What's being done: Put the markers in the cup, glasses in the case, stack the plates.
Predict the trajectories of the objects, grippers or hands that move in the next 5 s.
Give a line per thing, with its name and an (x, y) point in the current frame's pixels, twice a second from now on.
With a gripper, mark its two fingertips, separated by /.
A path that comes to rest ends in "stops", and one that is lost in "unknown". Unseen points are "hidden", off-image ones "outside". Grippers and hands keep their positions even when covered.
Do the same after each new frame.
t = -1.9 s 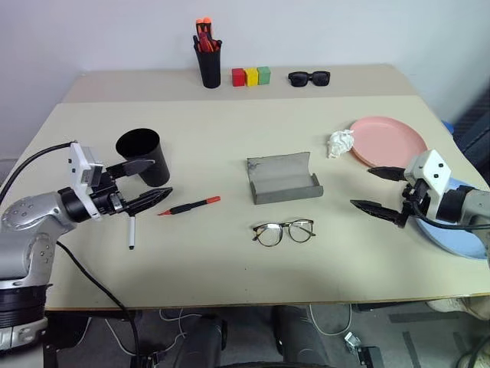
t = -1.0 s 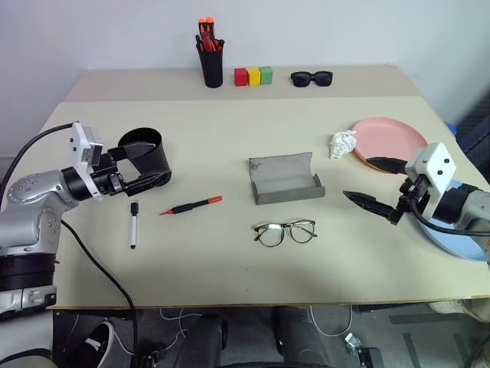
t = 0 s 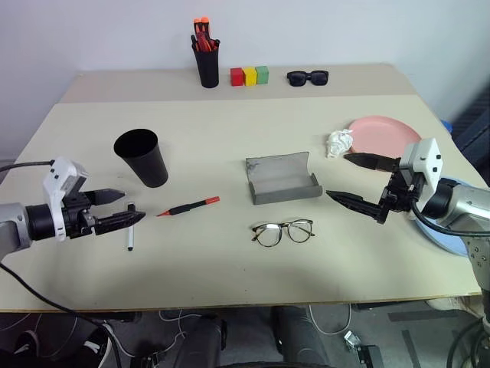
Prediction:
white marker with black cap: (132, 225) (132, 225) (132, 225) (132, 226) (131, 226) (129, 226) (151, 195) (144, 127) (98, 88) (107, 104) (138, 143)
left gripper: (126, 194)/(146, 214) (133, 198)/(147, 209) (141, 202)/(148, 204) (143, 205)/(149, 206) (140, 205)/(145, 207) (136, 205)/(140, 207) (161, 175)/(165, 178) (150, 101)/(155, 106) (96, 61)/(102, 65) (102, 77)/(108, 81) (111, 93)/(134, 98)
right gripper: (343, 156)/(325, 192) (338, 158)/(322, 193) (333, 159)/(318, 194) (333, 160)/(317, 194) (334, 161)/(318, 195) (335, 162)/(318, 196) (336, 161)/(322, 194) (340, 136)/(327, 172) (343, 123)/(329, 161) stops

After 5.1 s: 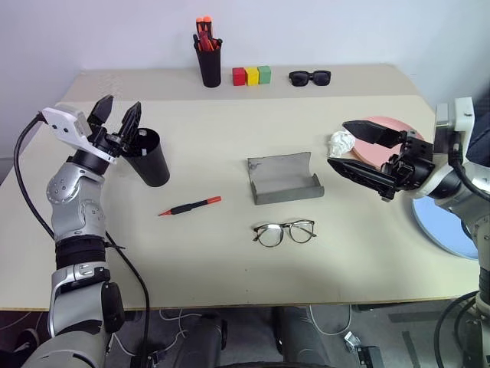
white marker with black cap: (145, 151) hidden (155, 161) (155, 161) (155, 161) (155, 161) hidden (155, 161) stops
red and black marker: (190, 206) (190, 206) (190, 206) (190, 206) (190, 206) (192, 208) (229, 163) (180, 52) (121, 58) (116, 98) (130, 120)
left gripper: (112, 95)/(139, 101) (145, 109)/(170, 127) (184, 182)/(197, 209) (176, 191)/(188, 220) (181, 197)/(188, 225) (186, 204)/(190, 215) (222, 166)/(226, 171) (180, 62)/(186, 68) (127, 72)/(133, 75) (120, 107)/(127, 109) (132, 121)/(142, 124)
right gripper: (342, 124)/(327, 159) (342, 128)/(327, 163) (339, 136)/(325, 171) (336, 149)/(323, 186) (333, 176)/(325, 217) (334, 176)/(325, 216) (336, 161)/(324, 199) (338, 150)/(323, 186) (332, 142)/(318, 178) (329, 145)/(315, 180) (334, 145)/(320, 179)

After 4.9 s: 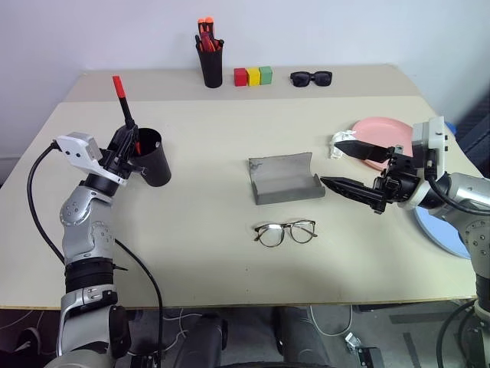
red and black marker: (128, 116) (139, 137) (145, 150) stops
gray glasses case: (284, 179) (284, 179) (284, 179) (284, 179) (284, 179) (284, 179) (284, 179) (285, 179) (251, 174) (238, 192) (241, 193)
left gripper: (131, 124)/(138, 126) (135, 109)/(156, 116) (189, 98)/(215, 118) (227, 131)/(243, 157) (214, 160)/(226, 186) (247, 172)/(259, 201) (270, 176)/(279, 205) (273, 193)/(279, 203) (239, 190)/(243, 195) (221, 209)/(225, 214) (224, 211)/(229, 216)
right gripper: (334, 144)/(320, 179) (334, 146)/(320, 181) (337, 149)/(323, 183) (339, 153)/(322, 186) (323, 152)/(308, 186) (330, 136)/(313, 170) (350, 161)/(333, 195) (360, 171)/(341, 205) (356, 169)/(338, 203) (351, 166)/(333, 200) (344, 165)/(328, 200)

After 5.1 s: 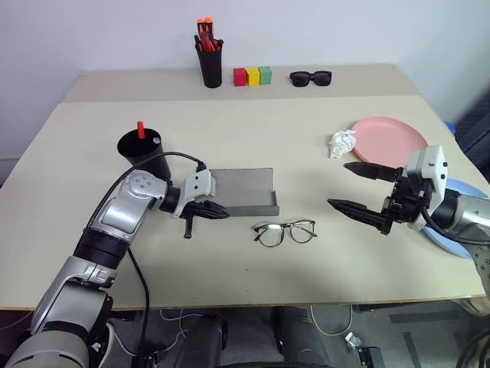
red and black marker: (145, 150) (145, 150) (145, 150) (145, 150) (145, 150) (144, 150) (141, 151) (140, 151) (138, 152) stops
thin-framed eyeglasses: (285, 232) (285, 232) (285, 232) (287, 232) (290, 230) (280, 204) (260, 162) (236, 166) (240, 189) (250, 193) (245, 196)
blue plate: (461, 218) (461, 218) (461, 218) (461, 218) (461, 218) (461, 218) (461, 218) (460, 217) (456, 214) stops
left gripper: (226, 210)/(230, 215) (211, 194)/(214, 212) (195, 177)/(197, 208) (192, 178)/(194, 214) (192, 178)/(195, 215) (187, 176)/(191, 212) (177, 173)/(185, 208) (173, 175)/(182, 210) (173, 175)/(182, 209) (174, 173)/(184, 208) (180, 166)/(190, 201)
right gripper: (343, 165)/(327, 200) (318, 183)/(307, 219) (294, 202)/(287, 238) (289, 213)/(287, 236) (289, 220)/(289, 226) (279, 196)/(278, 199) (262, 155)/(261, 159) (238, 159)/(236, 163) (239, 182)/(239, 186) (248, 187)/(247, 191) (245, 174)/(239, 185)

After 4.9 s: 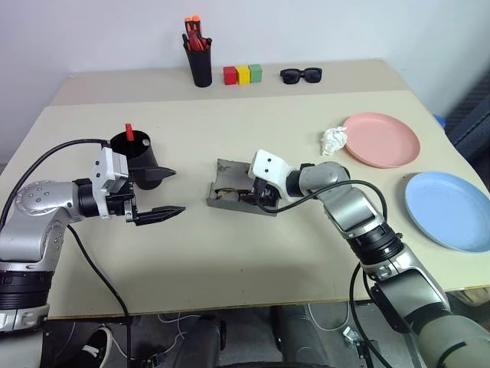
gray glasses case: (246, 189) (250, 189) (250, 189) (250, 189) (250, 192) (250, 202) stops
blue plate: (452, 212) (458, 215) (460, 217) (461, 218) (461, 218) (461, 218) (461, 218) (458, 216) (461, 215) (468, 148) (402, 129)
left gripper: (177, 173)/(186, 208) (191, 142)/(206, 176) (222, 140)/(231, 157) (240, 143)/(243, 146) (243, 157)/(247, 160) (240, 179)/(243, 183) (250, 127)/(254, 132) (258, 132)/(265, 152) (256, 135)/(265, 160) (249, 126)/(260, 151) (244, 121)/(256, 146)
right gripper: (241, 192)/(239, 198) (261, 101)/(238, 134) (293, 139)/(274, 173) (313, 163)/(297, 198) (312, 173)/(298, 209) (312, 169)/(297, 206) (333, 158)/(314, 191) (413, 189)/(387, 216) (423, 218)/(414, 226) (429, 157)/(425, 162) (376, 139)/(370, 145)

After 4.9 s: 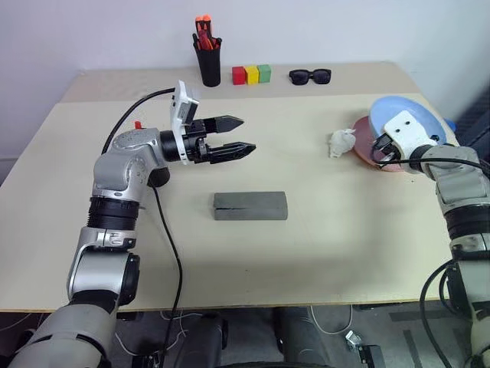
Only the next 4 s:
red and black marker: (142, 150) (134, 153) (131, 155) (129, 156) (128, 156) (128, 156) (128, 156) (140, 153) (144, 152)
gray glasses case: (250, 205) (244, 206) (242, 206) (240, 206) (240, 206) (240, 206) (240, 206) (247, 205) (250, 205)
blue plate: (407, 127) (381, 136) (379, 135) (377, 135) (376, 135) (376, 135) (376, 135) (385, 140) (390, 142)
crumpled white tissue: (341, 143) (332, 140) (330, 140) (328, 139) (352, 115) (385, 101) (367, 133) (376, 139) (380, 140)
left gripper: (244, 121)/(256, 146) (242, 121)/(255, 146) (241, 124)/(254, 149) (240, 126)/(253, 152) (239, 127)/(252, 153) (240, 127)/(253, 153) (233, 128)/(247, 154) (194, 159)/(207, 191) (198, 188)/(208, 221)
right gripper: (377, 140)/(374, 145) (369, 135)/(358, 146) (351, 136)/(341, 146) (333, 137)/(325, 145) (353, 114)/(344, 122) (389, 98)/(380, 107) (388, 84)/(353, 99) (322, 154)/(313, 196) (325, 185)/(319, 226)

